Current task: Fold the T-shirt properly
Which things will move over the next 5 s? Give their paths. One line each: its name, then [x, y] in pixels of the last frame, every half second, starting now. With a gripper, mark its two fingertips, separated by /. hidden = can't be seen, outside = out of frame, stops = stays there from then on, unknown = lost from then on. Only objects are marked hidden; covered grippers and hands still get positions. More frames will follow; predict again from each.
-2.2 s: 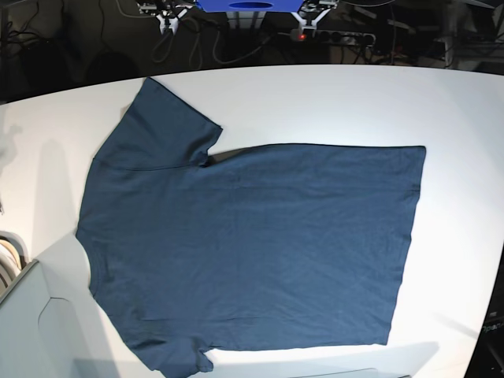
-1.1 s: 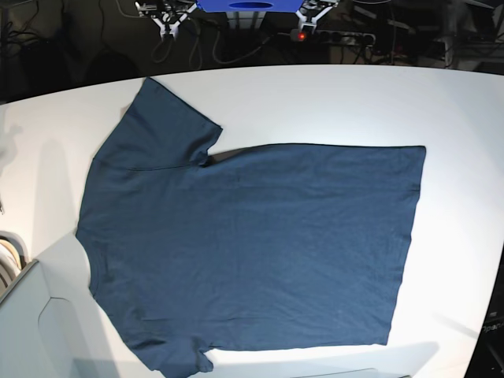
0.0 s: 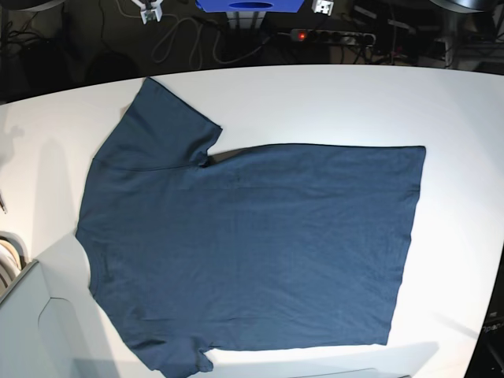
dark blue T-shirt: [239, 235] [239, 235] [239, 235] [239, 235] [239, 235] [239, 235] [239, 235] [239, 236] [239, 236] [240, 227] [238, 212]
robot's left gripper: outside [353, 17]/[353, 17] [389, 44]/[383, 44] [441, 112]/[428, 114] [451, 136]/[433, 145] [436, 148]/[419, 156] [430, 150]/[424, 153] [427, 151]/[426, 152] [428, 147]/[427, 147] [424, 137]/[422, 138] [419, 113]/[418, 113]
robot's right gripper: outside [144, 17]/[143, 18] [128, 49]/[127, 49] [151, 85]/[116, 92] [162, 89]/[128, 98] [162, 88]/[128, 96] [162, 90]/[128, 98] [160, 116]/[126, 123] [156, 115]/[129, 120] [137, 107]/[136, 108] [112, 94]/[111, 95]

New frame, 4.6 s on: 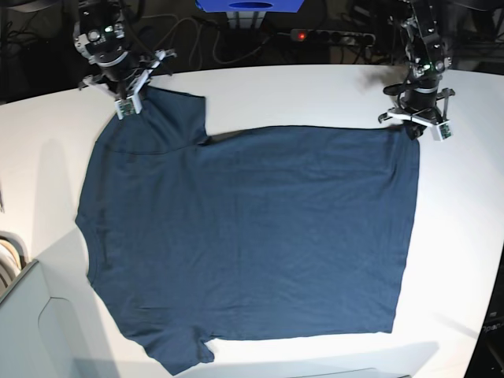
dark blue T-shirt: [240, 224] [237, 209] [237, 198] [239, 202] [241, 216] [244, 229] [245, 233] [244, 237] [243, 240] stops
robot's left gripper: [423, 132]/[422, 132] [422, 114]/[420, 114] [425, 86]/[424, 87] [431, 86]/[430, 87] [445, 122]/[443, 123] [447, 156]/[446, 157] [432, 180]/[431, 181] [437, 195]/[436, 196] [447, 201]/[446, 202] [443, 199]/[442, 200] [450, 204]/[438, 213]
robot's right gripper: [132, 106]/[130, 106] [113, 87]/[112, 87] [114, 75]/[113, 76] [104, 80]/[102, 80] [100, 140]/[99, 141] [105, 203]/[103, 203] [123, 238]/[121, 238] [120, 247]/[119, 247] [116, 252]/[115, 253] [119, 246]/[118, 246] [122, 248]/[104, 251]

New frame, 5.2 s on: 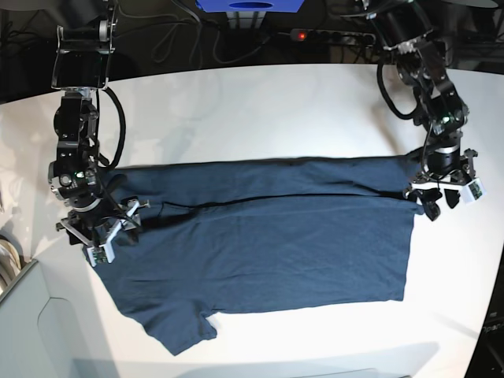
dark blue T-shirt: [243, 242] [243, 242] [243, 241] [243, 241] [243, 240] [245, 239] [241, 229] [239, 229] [236, 224] [232, 225] [234, 188]
robot's left gripper: [460, 203]/[443, 215] [440, 160]/[424, 170] [429, 167]/[428, 167] [429, 166]/[428, 167] [430, 162]/[429, 163] [437, 167]/[437, 167] [436, 159]/[436, 159] [447, 181]/[446, 181] [444, 172]/[444, 173] [443, 162]/[443, 162] [435, 117]/[434, 117]
robot's right gripper: [125, 248]/[96, 252] [117, 228]/[88, 233] [79, 216]/[52, 217] [80, 196]/[60, 197] [81, 196]/[58, 196] [83, 196]/[80, 196] [70, 190]/[67, 191] [59, 213]/[56, 214] [60, 202]/[57, 203] [55, 179]/[52, 179] [59, 140]/[56, 140]

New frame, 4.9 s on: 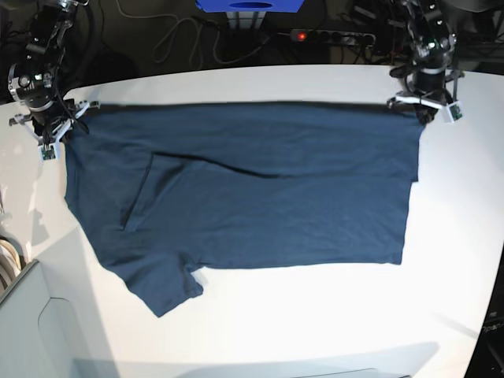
dark blue T-shirt: [235, 191] [234, 176] [234, 165] stops
robot's left gripper: [436, 125]/[435, 125] [432, 92]/[431, 92] [431, 80]/[430, 80] [461, 90]/[441, 98] [492, 176]/[470, 190] [451, 223]/[431, 234] [428, 233]/[407, 241] [421, 228]/[411, 233] [416, 229]/[415, 229] stops
robot's right gripper: [59, 147]/[56, 147] [56, 125]/[53, 125] [59, 120]/[50, 121] [59, 142]/[30, 146] [82, 186]/[51, 192] [85, 181]/[55, 187] [85, 179]/[56, 185] [78, 208]/[47, 213] [93, 274]/[65, 276] [133, 274]/[109, 277] [130, 263]/[128, 263]

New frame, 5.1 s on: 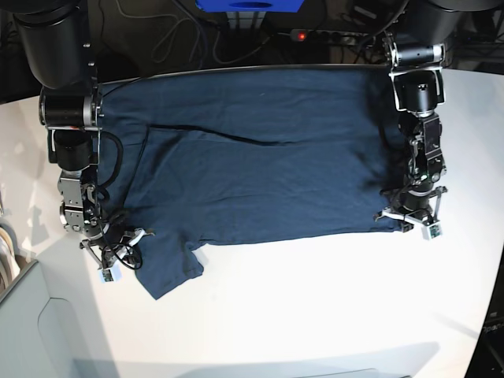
dark blue T-shirt: [235, 164] [235, 164] [237, 153] [239, 142] [235, 132] [235, 130] stops
robot's left gripper: [413, 229]/[413, 229] [414, 238]/[413, 238] [413, 228]/[412, 228] [435, 209]/[434, 209] [429, 168]/[428, 168] [423, 149]/[423, 149] [423, 149]/[423, 150] [423, 150]/[423, 150] [423, 150]/[423, 150] [425, 151]/[424, 151] [429, 157]/[429, 157]
robot's right gripper: [130, 264]/[129, 264] [110, 271]/[109, 271] [102, 250]/[101, 250] [96, 222]/[95, 222] [85, 192]/[84, 193] [88, 174]/[85, 175] [82, 180]/[55, 185] [94, 182]/[69, 186] [92, 175]/[91, 175] [74, 156]/[73, 156] [76, 141]/[76, 141]

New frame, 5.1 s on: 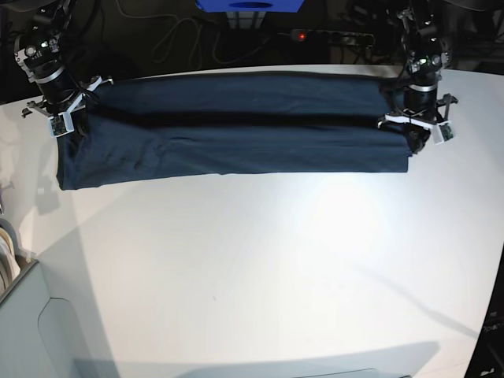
dark blue T-shirt: [235, 127] [235, 125] [235, 125] [236, 126] [237, 127] [227, 128] [211, 129] [198, 130] [194, 130] stops
robot's left gripper: [427, 151]/[426, 151] [422, 131]/[422, 131] [423, 132]/[418, 134] [431, 129]/[414, 136] [419, 126]/[405, 131] [418, 124]/[415, 125] [332, 153]/[329, 153] [224, 155]/[220, 154] [218, 155]/[208, 152] [235, 169]/[199, 150] [254, 143]/[220, 128]
robot's right gripper: [76, 140]/[76, 140] [78, 131]/[78, 131] [83, 130]/[64, 135] [98, 132]/[73, 139] [104, 132]/[80, 139] [100, 135]/[78, 140] [117, 137]/[95, 144] [117, 138]/[95, 145] [116, 138]/[93, 145] [112, 139]/[90, 147] [108, 150]/[85, 159]

